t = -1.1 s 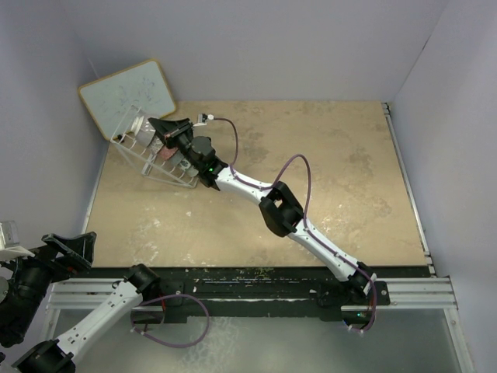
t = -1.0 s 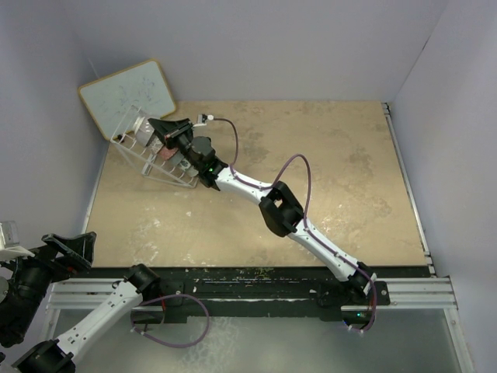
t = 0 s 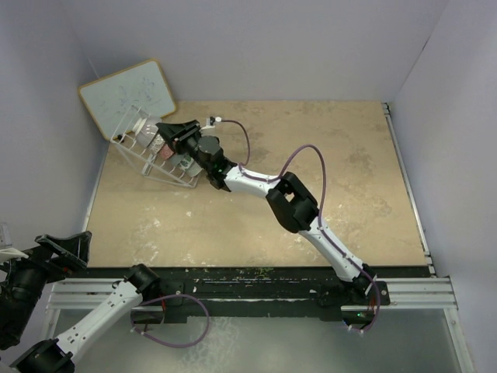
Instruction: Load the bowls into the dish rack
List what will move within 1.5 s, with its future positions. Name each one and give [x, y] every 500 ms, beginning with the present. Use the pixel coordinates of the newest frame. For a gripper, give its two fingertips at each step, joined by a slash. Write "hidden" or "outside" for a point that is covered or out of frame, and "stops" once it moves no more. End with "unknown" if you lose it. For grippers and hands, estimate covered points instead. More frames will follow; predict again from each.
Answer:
robot's left gripper: [55, 241]/[88, 232] [74, 229]/[108, 222] [139, 200]/[171, 199] [168, 182]/[199, 182]
robot's right gripper: [158, 125]/[159, 130] [169, 133]/[170, 138] [214, 134]/[221, 136] [273, 167]/[287, 168]

